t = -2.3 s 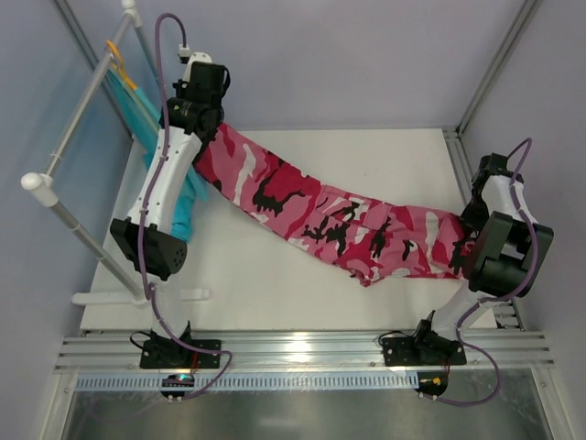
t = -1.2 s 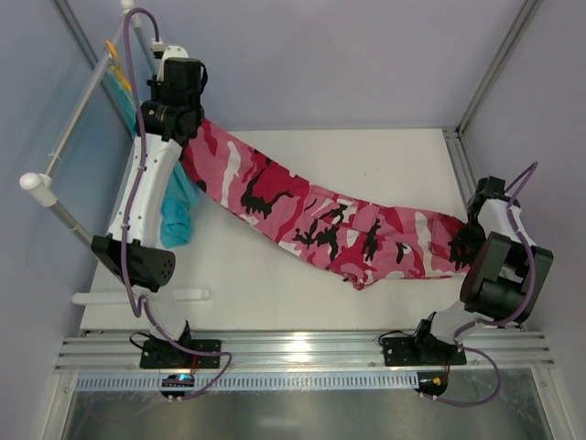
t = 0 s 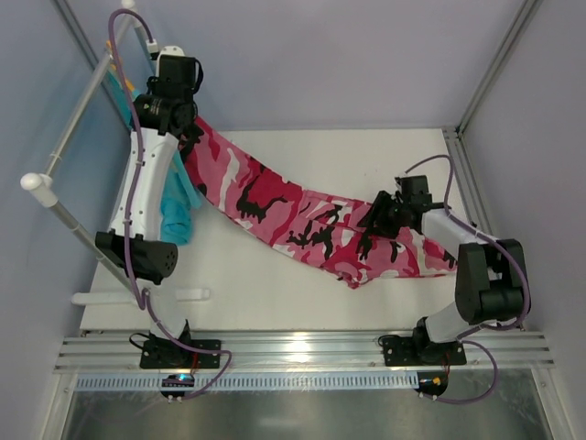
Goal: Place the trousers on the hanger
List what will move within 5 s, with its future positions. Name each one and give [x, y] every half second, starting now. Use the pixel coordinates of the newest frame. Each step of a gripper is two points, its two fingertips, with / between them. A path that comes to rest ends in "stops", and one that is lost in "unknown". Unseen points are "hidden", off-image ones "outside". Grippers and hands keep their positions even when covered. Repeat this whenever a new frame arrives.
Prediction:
pink camouflage trousers: [320, 218] [323, 221] [331, 228] [344, 236] [355, 242] [352, 240] [346, 238] [346, 238] [345, 238] [341, 235] [337, 235]
robot's left gripper: [167, 116]/[168, 116] [168, 114]/[168, 114] [199, 123]/[200, 123] [298, 190]/[299, 190] [324, 225]/[343, 224] [251, 228]/[268, 223] [223, 251]/[244, 244] [290, 206]/[314, 202] [284, 221]/[306, 214] [275, 223]/[295, 213] [275, 223]/[295, 213]
robot's right gripper: [359, 225]/[370, 232] [336, 271]/[344, 276] [343, 270]/[352, 274] [357, 245]/[372, 251] [363, 239]/[384, 248] [333, 243]/[348, 250] [333, 243]/[350, 248] [441, 225]/[455, 247] [455, 257]/[464, 276] [446, 217]/[455, 233] [417, 188]/[427, 201]

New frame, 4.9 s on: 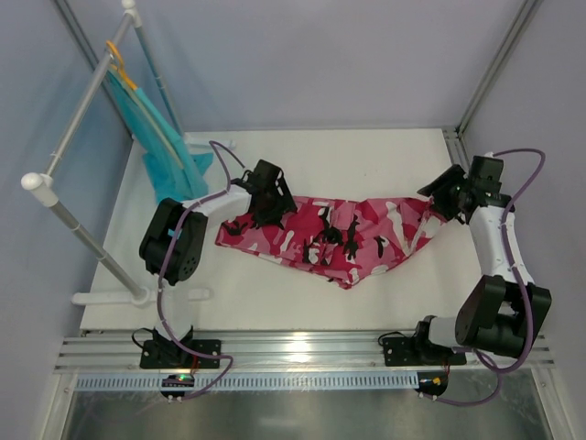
pink camouflage trousers: [335, 235] [347, 236] [348, 236] [350, 234] [350, 234] [350, 234] [350, 234] [350, 233] [350, 232] [366, 230] [371, 230]
robot's left gripper: [275, 223]/[295, 213] [275, 223]/[295, 213] [276, 226]/[294, 212] [285, 232]/[306, 218] [252, 228]/[275, 216] [237, 231]/[259, 218] [246, 216]/[270, 205] [243, 221]/[268, 209] [236, 207]/[265, 197] [255, 223]/[282, 213] [275, 242]/[300, 234]
robot's right gripper: [419, 192]/[430, 206] [408, 176]/[418, 188] [430, 221]/[435, 227] [420, 202]/[427, 208] [378, 201]/[385, 207] [375, 196]/[390, 206] [329, 232]/[348, 235] [326, 240]/[331, 240] [349, 209]/[350, 209] [417, 209]/[417, 209] [432, 214]/[433, 214]

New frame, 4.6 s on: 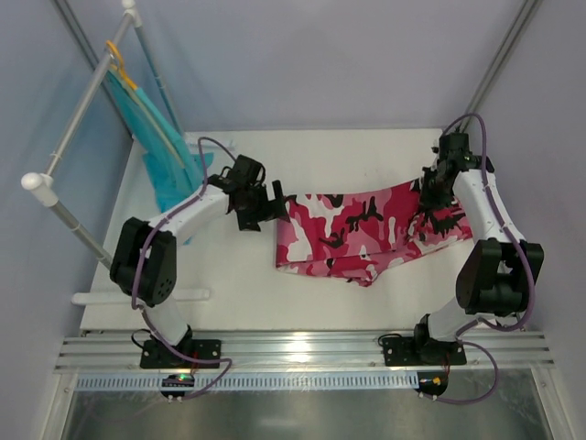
pink camouflage trousers: [369, 229] [371, 230] [324, 233] [313, 233] [318, 233] stops
robot's left gripper: [262, 230]/[289, 221] [282, 240]/[295, 235] [241, 228]/[243, 227] [218, 221]/[243, 212] [237, 224]/[262, 215] [239, 238]/[265, 230] [259, 228]/[284, 221] [250, 225]/[276, 218] [263, 205]/[263, 205] [255, 197]/[266, 195] [201, 124]/[241, 115]
robot's right gripper: [421, 210]/[421, 210] [431, 214]/[432, 214] [378, 230]/[378, 230] [366, 198]/[366, 198] [401, 204]/[404, 205] [413, 211]/[429, 216] [384, 219]/[395, 226] [396, 224]/[405, 232] [388, 210]/[397, 218] [397, 214]/[406, 222] [369, 177]/[390, 182]

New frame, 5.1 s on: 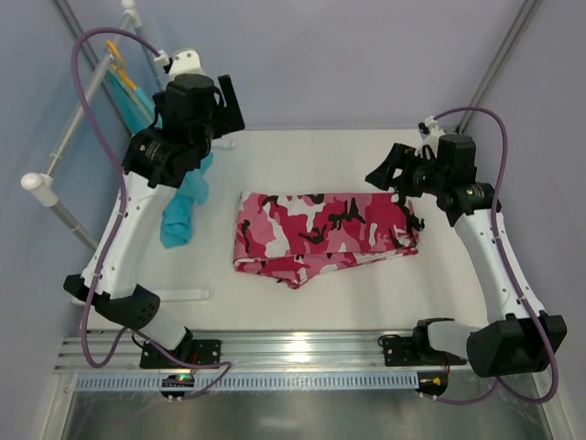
robot's left gripper: [195, 121]/[235, 111] [147, 131]/[163, 123] [137, 144]/[151, 134] [151, 149]/[167, 137] [146, 134]/[164, 120] [155, 134]/[169, 122] [149, 140]/[166, 126] [139, 142]/[153, 130] [145, 141]/[160, 129] [155, 140]/[162, 135] [155, 131]/[156, 130]
robot's right gripper: [368, 178]/[389, 183] [362, 191]/[383, 195] [361, 195]/[381, 199] [360, 203]/[380, 207] stops

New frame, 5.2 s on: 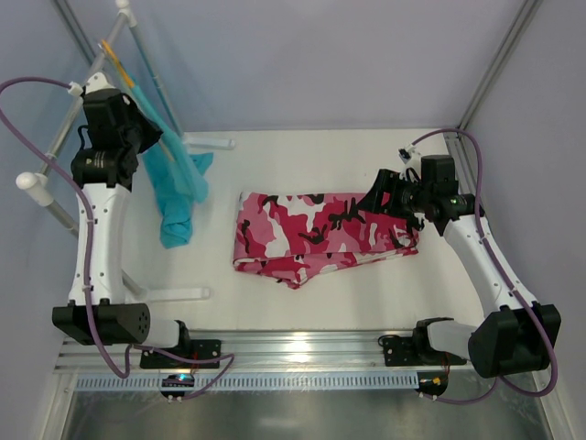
pale green hanger: [137, 108] [135, 107] [132, 112] [129, 121] [128, 129] [130, 147] [134, 155] [136, 149] [173, 111] [274, 126] [308, 162]
turquoise T-shirt on orange hanger: [167, 159] [169, 161] [169, 162] [169, 164] [169, 165] [168, 163] [168, 161] [174, 152] [162, 146] [154, 144] [160, 148]
robot's left gripper: [154, 127]/[155, 126] [149, 122]/[150, 121] [145, 122]/[147, 122] [141, 141]/[143, 140] [140, 147]/[142, 146] [138, 170]/[140, 169] [144, 178]/[145, 177] [142, 186]/[144, 185] [158, 149]/[160, 149] [258, 138]/[260, 137] [306, 182]/[308, 182]
robot's right gripper: [358, 206]/[378, 210] [359, 207]/[379, 210] [360, 207]/[380, 211] [361, 207]/[381, 210] [360, 208]/[380, 210] [359, 214]/[378, 216] [358, 215]/[378, 217] [357, 217]/[377, 219] [365, 194]/[386, 198] [368, 146]/[391, 157] [327, 142]/[353, 156]

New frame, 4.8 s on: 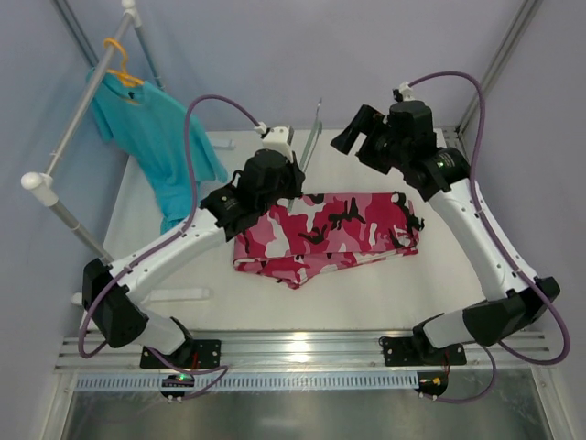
pale green hanger: [306, 156] [313, 173] [319, 192] [329, 216] [339, 229] stops
robot's left gripper: [301, 175]/[302, 175] [309, 192]/[311, 193] [317, 203]/[319, 203] [311, 216]/[328, 220] [264, 220]/[287, 218] [230, 244]/[255, 237] [226, 257]/[245, 250] [244, 259]/[244, 259] [245, 231]/[245, 231] [243, 210]/[243, 210] [220, 214]/[240, 207]
robot's right gripper: [334, 143]/[360, 156] [316, 158]/[336, 168] [319, 176]/[325, 180] [327, 204]/[329, 204] [342, 235]/[344, 235] stops

